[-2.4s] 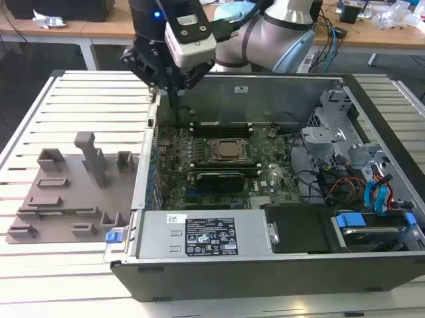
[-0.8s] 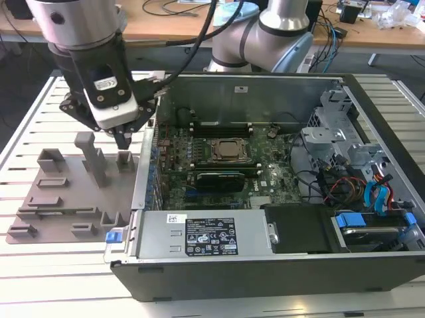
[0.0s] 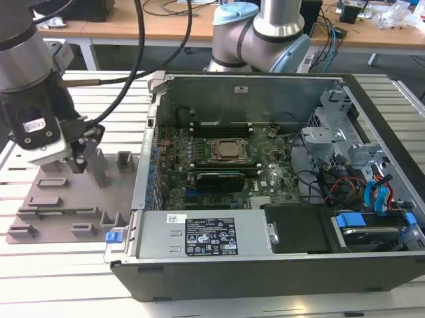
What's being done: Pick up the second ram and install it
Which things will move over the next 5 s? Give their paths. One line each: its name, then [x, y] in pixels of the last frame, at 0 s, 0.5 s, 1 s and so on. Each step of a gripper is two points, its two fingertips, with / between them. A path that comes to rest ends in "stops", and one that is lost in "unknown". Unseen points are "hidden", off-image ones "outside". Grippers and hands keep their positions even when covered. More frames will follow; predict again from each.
black two-finger gripper: [76, 173]/[80, 172] [61, 185]/[66, 184] [42, 200]/[47, 199] [45, 205]/[50, 205] [50, 207]/[55, 205] [54, 205]/[59, 204] [54, 205]/[59, 204] [55, 205]/[60, 204] [57, 205]/[62, 204] stops

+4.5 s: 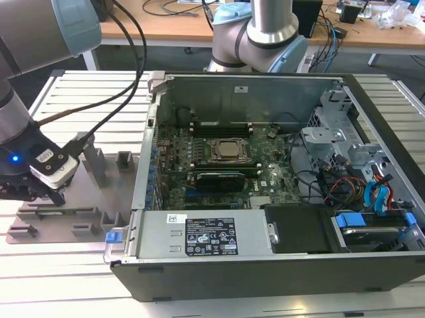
black two-finger gripper: [59, 205]/[63, 203] [60, 205]/[64, 202] [61, 205]/[65, 201] [61, 204]/[65, 200] [61, 205]/[65, 199] [60, 206]/[65, 198] [60, 208]/[65, 197] [60, 210]/[66, 196] [60, 213]/[66, 197] [61, 216]/[67, 200] [63, 219]/[68, 204]

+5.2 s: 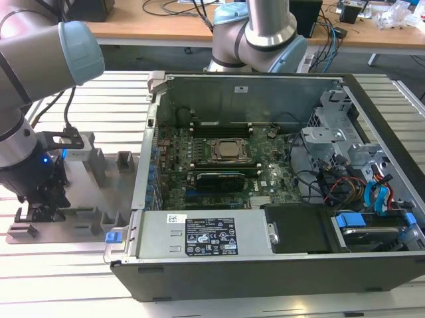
green RAM stick: [56, 212] [57, 212] [56, 210] [50, 202] [43, 193] [37, 184] [28, 172] [16, 155] [1, 134] [0, 111] [0, 108]
black two-finger gripper: [63, 221]/[68, 205] [64, 217]/[67, 208] [64, 212]/[65, 208] [57, 204]/[59, 200] [51, 196]/[53, 192] [44, 187]/[46, 184] [35, 175]/[37, 171] [21, 157]/[23, 153] [2, 135]/[4, 131] outside [1, 109]/[3, 105]

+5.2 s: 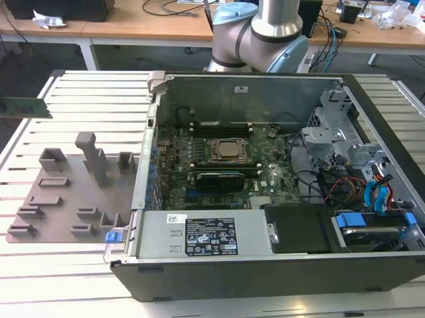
green RAM stick: [0, 107] [32, 111] [67, 117] [104, 126] [139, 134] [172, 139] [202, 140] [225, 138] [239, 136] stops
black two-finger gripper: [1, 109]/[3, 105] [37, 114]/[39, 109] [73, 120]/[75, 116] [110, 129]/[111, 125] [144, 138]/[145, 133] [177, 143]/[178, 139] [208, 144]/[208, 139] [232, 141]/[232, 136] [245, 139]/[245, 135] stops

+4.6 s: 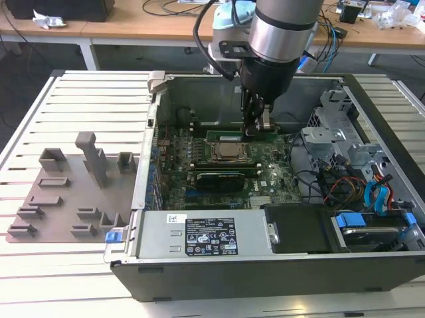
green RAM stick: [242, 137] [242, 136] [241, 135] [241, 134] [240, 135] [238, 140] [235, 146] [231, 152] [229, 158] stops
black two-finger gripper: [248, 140]/[248, 136] [247, 139]/[247, 135] [247, 138]/[247, 134] [246, 138]/[246, 133] [245, 139]/[245, 134] [243, 142]/[243, 138] [240, 149]/[240, 145] [236, 155]/[236, 151] [233, 160]/[233, 156] stops

